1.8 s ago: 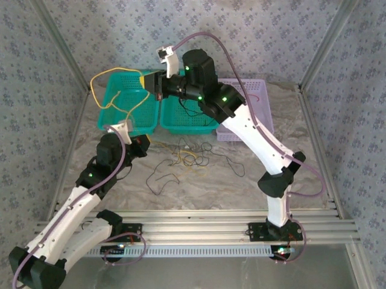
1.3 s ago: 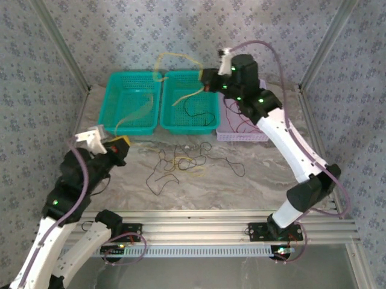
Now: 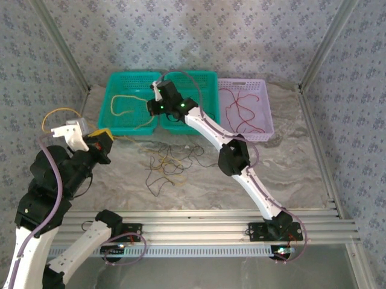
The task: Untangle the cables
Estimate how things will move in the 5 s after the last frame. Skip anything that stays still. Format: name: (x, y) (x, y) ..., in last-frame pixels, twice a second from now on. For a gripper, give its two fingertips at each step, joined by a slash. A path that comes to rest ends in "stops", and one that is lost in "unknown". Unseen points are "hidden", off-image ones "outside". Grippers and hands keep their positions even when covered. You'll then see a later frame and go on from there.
yellow cable: (136, 144) (137, 146) (139, 146) (140, 143) (143, 130) (134, 116) (122, 105) (132, 100) (115, 92) (131, 104) (136, 114)
yellow cable: (171, 169) (171, 169) (171, 169) (174, 167) (190, 160) (209, 156) (223, 158) (221, 158) (216, 161) (210, 165) (205, 158)
thin black cable: (161, 172) (161, 172) (161, 172) (162, 172) (167, 171) (174, 170) (181, 168) (181, 168) (180, 168) (178, 168) (175, 167)
thin black cable: (176, 157) (176, 157) (176, 157) (179, 156) (192, 153) (207, 153) (217, 154) (216, 154) (214, 155) (209, 157) (206, 153)
thin black cable: (208, 163) (208, 163) (208, 163) (210, 163) (220, 165) (234, 172) (246, 181) (247, 183) (246, 184) (241, 184) (232, 180)
robot's left gripper: (109, 129)/(109, 129) (112, 132)/(112, 132) (115, 130)/(115, 130) (113, 129)/(113, 129) (108, 118)/(108, 118) (86, 88)/(86, 88) (72, 54)/(72, 54) (84, 45)/(84, 45) (97, 49)/(97, 49) (117, 71)/(117, 71) (125, 87)/(142, 83)
robot's right gripper: (149, 106)/(149, 106) (143, 106)/(154, 103) (177, 126)/(187, 119) (172, 161)/(181, 154) (182, 162)/(182, 162) (228, 157)/(228, 157) (236, 160)/(236, 160) (230, 161)/(230, 161) (227, 159)/(227, 159) (217, 165)/(218, 165) (214, 157)/(214, 157)

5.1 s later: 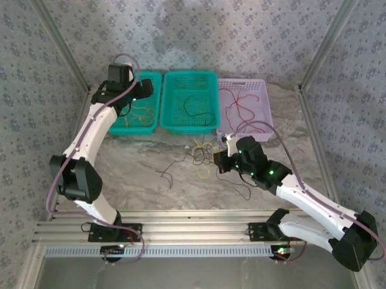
yellow cable: (204, 157) (202, 151) (201, 148) (199, 148) (198, 148) (197, 148) (202, 146) (207, 145) (213, 148) (222, 158) (220, 157)
thin black cable: (174, 167) (173, 167) (171, 167) (170, 168) (170, 168) (169, 168) (171, 165) (172, 163) (171, 158) (145, 128) (181, 99)
thin black cable: (206, 152) (204, 149) (202, 147) (201, 146) (199, 146) (198, 146) (204, 147) (210, 148) (216, 149) (216, 152) (216, 152)
thin black cable: (230, 179) (227, 176) (225, 174) (223, 173) (221, 172) (220, 171) (220, 169) (220, 168) (220, 168) (222, 169) (222, 171)
robot's left gripper: (128, 90)/(147, 85) (145, 117)/(161, 111) (162, 152)/(176, 145) (170, 162)/(183, 160) (171, 161)/(179, 161) (164, 157)/(178, 158) (167, 156)/(180, 159) (171, 156)/(171, 156) (154, 134)/(154, 134) (150, 73)/(150, 73) (177, 49)/(177, 49)
robot's right gripper: (213, 155)/(213, 155) (211, 147)/(211, 147) (210, 146)/(211, 145) (209, 145)/(209, 145) (208, 145)/(209, 145) (208, 146)/(208, 146) (202, 149)/(202, 149) (208, 144)/(208, 144) (227, 148)/(227, 148) (232, 159)/(232, 159) (232, 156)/(233, 156)

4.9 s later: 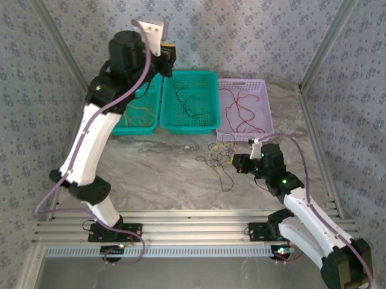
yellow cable: (220, 158) (219, 154) (219, 150) (218, 146) (220, 151) (218, 155) (218, 162) (218, 169) (218, 173) stops
thin black cable: (180, 98) (184, 104) (188, 111) (192, 117) (189, 119) (191, 129) stops
thin black cable: (216, 152) (215, 153) (215, 153) (214, 154) (215, 156) (212, 158) (209, 158) (206, 157) stops
thin black cable: (222, 170) (223, 172) (224, 173) (225, 174) (226, 176) (226, 178) stops
robot's left gripper: (172, 48)/(172, 48) (190, 74)/(192, 75) (186, 79)/(207, 82) (172, 82)/(194, 82) (170, 79)/(192, 80) (168, 102)/(188, 106) (166, 106)/(186, 111) (170, 107)/(190, 111) (169, 107)/(189, 110) (166, 107)/(186, 109) (165, 107)/(186, 110)
robot's right gripper: (232, 157)/(232, 157) (233, 155)/(233, 155) (232, 150)/(232, 150) (230, 145)/(231, 145) (231, 151)/(231, 151) (227, 153)/(229, 153) (216, 156)/(225, 154) (179, 135)/(190, 132) (178, 127)/(188, 123) (184, 119)/(195, 116) (189, 120)/(190, 120)

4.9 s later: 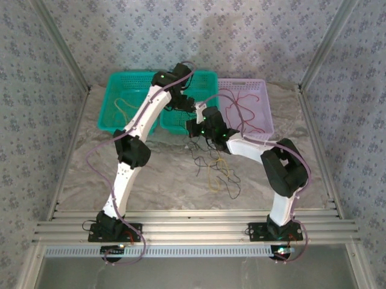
thin black cable: (191, 129) (192, 121) (191, 116) (192, 122) (192, 125) (191, 125) (190, 125) (190, 122) (189, 110) (188, 105) (188, 110)
robot's left gripper: (165, 107)/(186, 109) (161, 110)/(182, 113) (154, 108)/(177, 111) (135, 116)/(160, 117) (121, 139)/(146, 138) (116, 148)/(141, 147) (108, 148)/(134, 146) (105, 148)/(131, 145) (105, 148)/(131, 145) (106, 148)/(132, 146) (121, 151)/(145, 149)
robot's right gripper: (187, 122)/(188, 122) (197, 89)/(197, 89) (196, 71)/(196, 71) (190, 90)/(196, 91) (188, 103)/(199, 100) (179, 144)/(189, 140) (177, 138)/(185, 135) (181, 133)/(181, 133) (185, 107)/(185, 107) (186, 95)/(194, 94) (211, 128)/(223, 125)

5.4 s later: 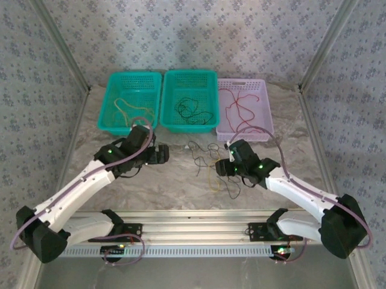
yellow cable: (218, 173) (212, 160) (206, 147) (207, 136) (209, 130) (210, 127) (210, 124) (209, 123) (210, 123) (224, 125) (240, 128)
thin black cable: (204, 157) (205, 155) (205, 152) (203, 150) (203, 148) (200, 146) (198, 143) (198, 142) (196, 142) (179, 145) (152, 144)
thin black cable: (227, 179) (222, 175) (214, 171) (209, 167) (209, 167) (211, 164) (213, 161) (213, 161) (210, 160) (201, 158) (190, 161)
robot's left gripper: (141, 153)/(164, 152) (159, 156)/(181, 156) (175, 153)/(196, 153) (190, 162)/(208, 162) (195, 159)/(206, 159) (204, 164)/(218, 168) (210, 174)/(223, 179) (198, 166)/(213, 172) (205, 163)/(205, 163) (178, 154)/(178, 154) (131, 149)/(131, 149)
robot's right gripper: (219, 166)/(231, 163) (225, 152)/(226, 152) (219, 144)/(219, 144) (222, 132)/(222, 132) (224, 127)/(224, 127) (224, 126)/(224, 126) (226, 122)/(226, 122) (226, 122)/(226, 122) (226, 122)/(226, 122) (245, 122)/(245, 122) (259, 129)/(259, 129)

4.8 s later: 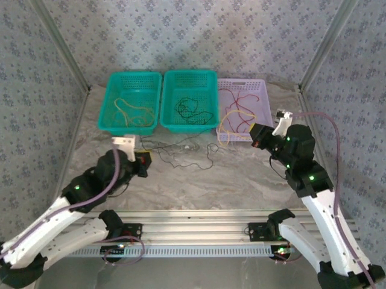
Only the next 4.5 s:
yellow cable: (236, 127) (244, 130) (247, 136) (196, 124) (144, 113) (135, 118) stops
thin black cable: (165, 146) (133, 140) (107, 188) (112, 192) (117, 197) stops
thin black cable: (193, 157) (186, 166) (183, 169) stops
robot's left gripper: (150, 152)/(150, 152) (115, 148)/(115, 148) (95, 127)/(95, 127) (118, 129)/(118, 129) (99, 148)/(118, 145) (104, 161)/(124, 154) (120, 171)/(139, 162) (134, 177)/(149, 170) (141, 182)/(151, 178) (148, 179)/(149, 179)
robot's right gripper: (252, 125)/(252, 125) (260, 132)/(260, 132) (261, 138)/(261, 138) (215, 136)/(215, 136) (153, 103)/(153, 103) (142, 113)/(145, 113) (141, 98)/(151, 97) (174, 94)/(187, 86) (197, 116)/(210, 107) (203, 120)/(217, 109)

